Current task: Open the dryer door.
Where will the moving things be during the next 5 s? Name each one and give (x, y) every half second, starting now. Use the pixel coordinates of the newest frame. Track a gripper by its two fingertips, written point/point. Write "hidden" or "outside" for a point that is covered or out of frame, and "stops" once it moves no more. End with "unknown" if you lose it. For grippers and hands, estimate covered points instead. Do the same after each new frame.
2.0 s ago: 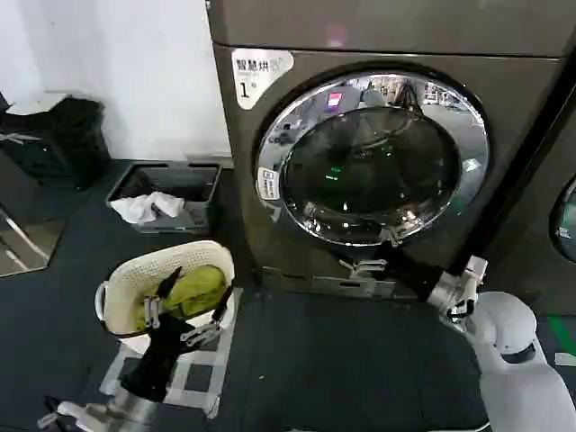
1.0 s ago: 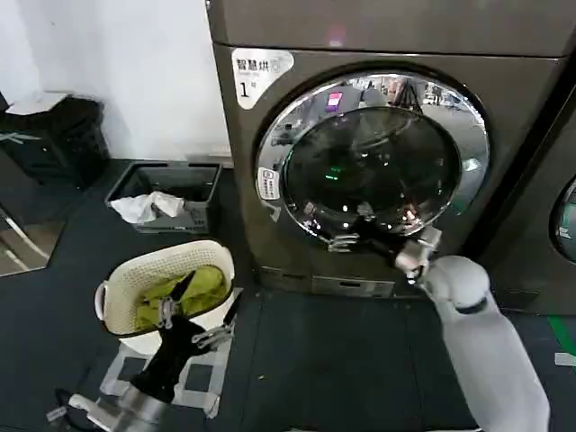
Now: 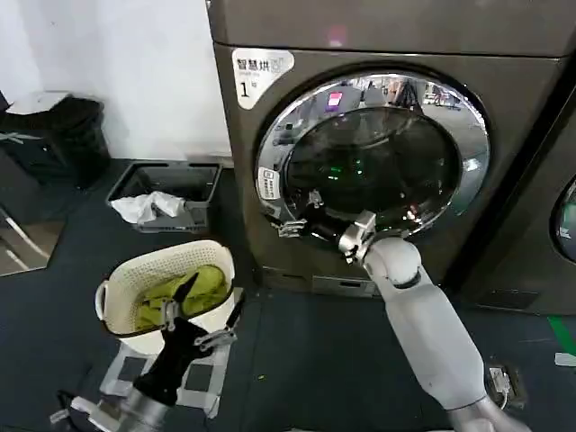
round chrome-rimmed glass dryer door: (373, 159) (372, 163) (373, 169) (374, 175) (375, 182) (385, 196) (383, 203) (387, 213) (397, 218) stops
robot's left gripper: (218, 281)/(255, 299) (217, 281)/(254, 299) (211, 278)/(247, 294) (202, 271)/(238, 286) (191, 260)/(227, 273) (186, 243)/(220, 257) (195, 217)/(225, 230) (222, 208)/(250, 224) (249, 216)/(275, 235) (279, 224)/(304, 247) (304, 231)/(328, 256)
robot's right gripper: (267, 219)/(287, 199) (263, 234)/(280, 212) (269, 261)/(281, 233) (278, 292)/(285, 259) (289, 320)/(291, 281) (300, 345)/(299, 301) (310, 368)/(307, 319) (323, 384)/(318, 331) (336, 371)/(334, 320) (358, 345)/(359, 299) (399, 322)/(404, 283)

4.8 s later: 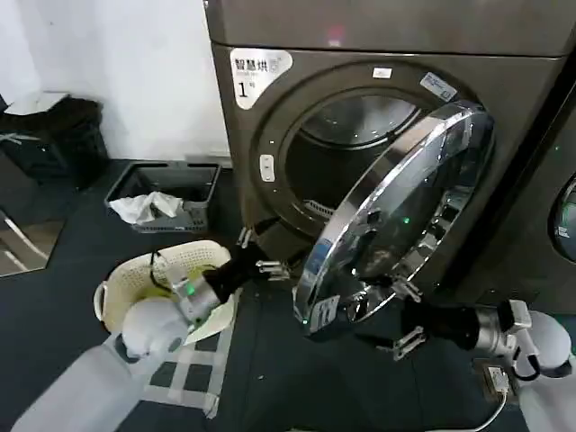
round chrome-rimmed glass dryer door: (395, 218) (396, 219) (408, 230) (432, 249) (467, 269) (492, 275) (516, 280) (537, 281) (556, 281) (565, 279) (568, 278)
robot's left gripper: (295, 229)/(320, 253) (316, 233)/(340, 260) (337, 245)/(361, 276) (362, 263)/(386, 299) (394, 281)/(418, 323) (430, 283)/(453, 327) (469, 292)/(493, 339) (521, 314)/(547, 365) (560, 319)/outside (559, 307)/outside (544, 298)/(570, 344)
robot's right gripper: (376, 334)/(378, 291) (439, 308)/(450, 273) (551, 287)/outside outside outside stops

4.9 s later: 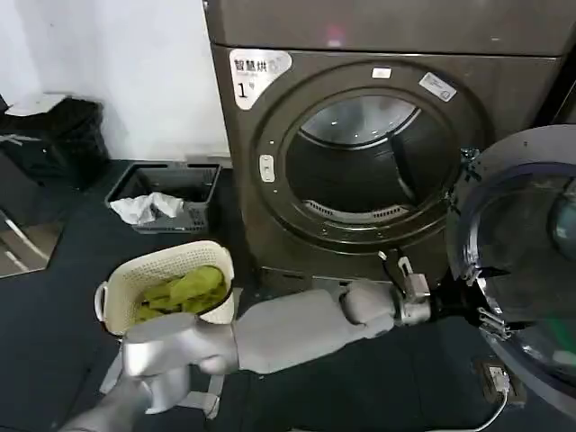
robot's left gripper: (544, 298)/(570, 345) (560, 300)/outside outside (538, 305)/(559, 360) (473, 299)/(486, 352) (386, 295)/(390, 340) (318, 276)/(320, 315) (258, 284)/(258, 319) (201, 297)/(200, 330) (163, 302)/(164, 334) (142, 294)/(144, 324)

